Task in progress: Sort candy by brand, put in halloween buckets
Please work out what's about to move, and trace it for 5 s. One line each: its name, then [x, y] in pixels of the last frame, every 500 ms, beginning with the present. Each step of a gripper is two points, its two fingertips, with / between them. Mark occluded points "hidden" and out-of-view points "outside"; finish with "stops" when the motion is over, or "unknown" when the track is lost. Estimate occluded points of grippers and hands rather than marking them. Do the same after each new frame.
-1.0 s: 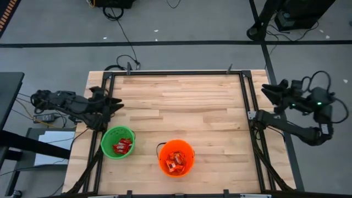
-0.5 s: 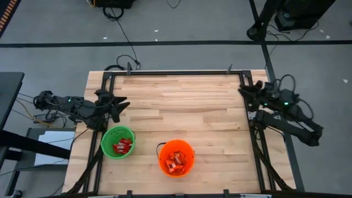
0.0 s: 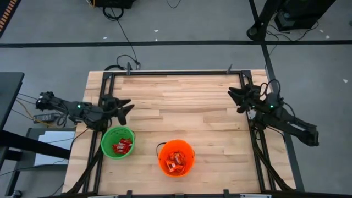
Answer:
robot's left gripper: [131, 100]/[135, 105] [127, 103]/[128, 108] [132, 114]/[133, 120] [136, 128]/[133, 134] [137, 118]/[136, 124] [135, 98]/[139, 103] [140, 103]/[143, 107] [141, 100]/[143, 104] [142, 102]/[144, 107] [143, 105]/[145, 110] [144, 107]/[145, 113]
robot's right gripper: [228, 91]/[229, 88] [225, 94]/[226, 90] [223, 99]/[223, 95] [226, 100]/[225, 96] [225, 96]/[225, 91] [229, 84]/[232, 81] [226, 93]/[226, 89] [223, 95]/[224, 91] [220, 103]/[221, 99] [218, 106]/[220, 102] [218, 106]/[219, 102]

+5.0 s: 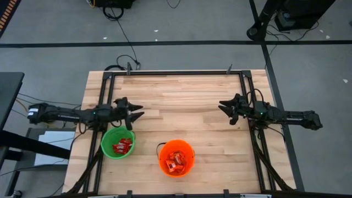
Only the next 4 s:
robot's left gripper: [144, 107]/[145, 113] [139, 110]/[139, 116] stops

